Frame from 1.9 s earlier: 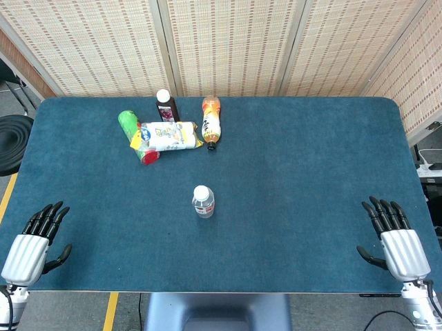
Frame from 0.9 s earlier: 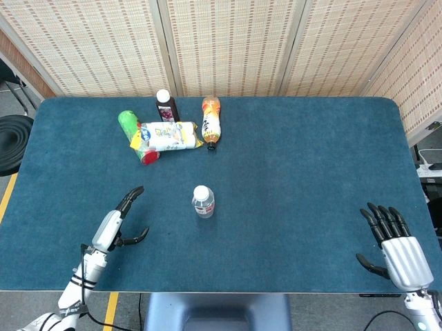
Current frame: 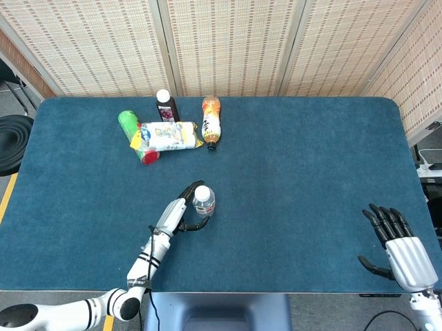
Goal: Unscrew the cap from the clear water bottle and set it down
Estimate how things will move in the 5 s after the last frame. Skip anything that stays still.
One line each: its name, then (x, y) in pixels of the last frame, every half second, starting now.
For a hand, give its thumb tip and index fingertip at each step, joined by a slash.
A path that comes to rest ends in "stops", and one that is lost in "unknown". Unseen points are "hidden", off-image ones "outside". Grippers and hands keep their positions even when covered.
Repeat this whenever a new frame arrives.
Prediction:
clear water bottle: (204, 203) (210, 206) (215, 211) (219, 216) (221, 222) (222, 221) (222, 219) (223, 219) (223, 220) (225, 224) (228, 229)
white bottle cap: (202, 193) (217, 199) (217, 203) (221, 210) (227, 217) (227, 212) (227, 210) (228, 210) (228, 212) (226, 214) (225, 215)
left robot hand: (209, 217)/(204, 182) (216, 216)/(212, 189) (220, 221)/(218, 194) (224, 227)/(223, 201) (228, 232)/(224, 206) (229, 231)/(223, 204) (229, 229)/(224, 201) (229, 229)/(225, 201) (229, 230)/(225, 202) (230, 233)/(227, 206) (231, 237)/(229, 209)
right robot hand: (358, 257)/(363, 210) (360, 255)/(366, 209) (319, 247)/(313, 204) (277, 235)/(263, 200) (241, 227)/(225, 201) (231, 226)/(214, 202) (232, 221)/(218, 198) (232, 219)/(219, 198) (233, 220)/(218, 200) (232, 221)/(215, 201) (235, 221)/(220, 202)

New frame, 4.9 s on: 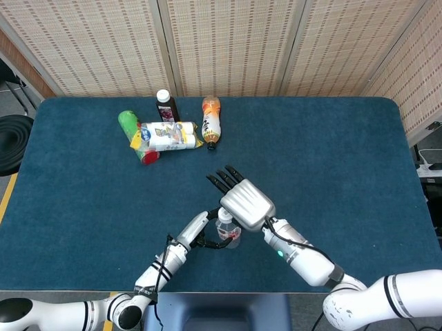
clear water bottle: (229, 230) (226, 224) (225, 222) (228, 226) (228, 226) (227, 224) (212, 211) (199, 202) stops
white bottle cap: (225, 215) (224, 213) (224, 213) (228, 217) (227, 218) (224, 216) (241, 198) (263, 192) hidden hidden hidden
left robot hand: (232, 238)/(229, 210) (229, 234)/(229, 206) (228, 232)/(229, 205) (231, 236)/(231, 208) (231, 236)/(230, 208) (230, 234)/(228, 207) (216, 221)/(216, 195) (203, 212)/(204, 184) (202, 213)/(202, 180) (202, 214)/(201, 178) (195, 214)/(196, 176)
right robot hand: (233, 221)/(220, 205) (241, 223)/(219, 192) (244, 225)/(218, 187) (235, 223)/(220, 201) (233, 224)/(218, 205) (231, 222)/(217, 203) (246, 205)/(238, 187) (267, 199)/(262, 183) (276, 205)/(267, 182) (278, 210)/(266, 179) (282, 210)/(270, 175)

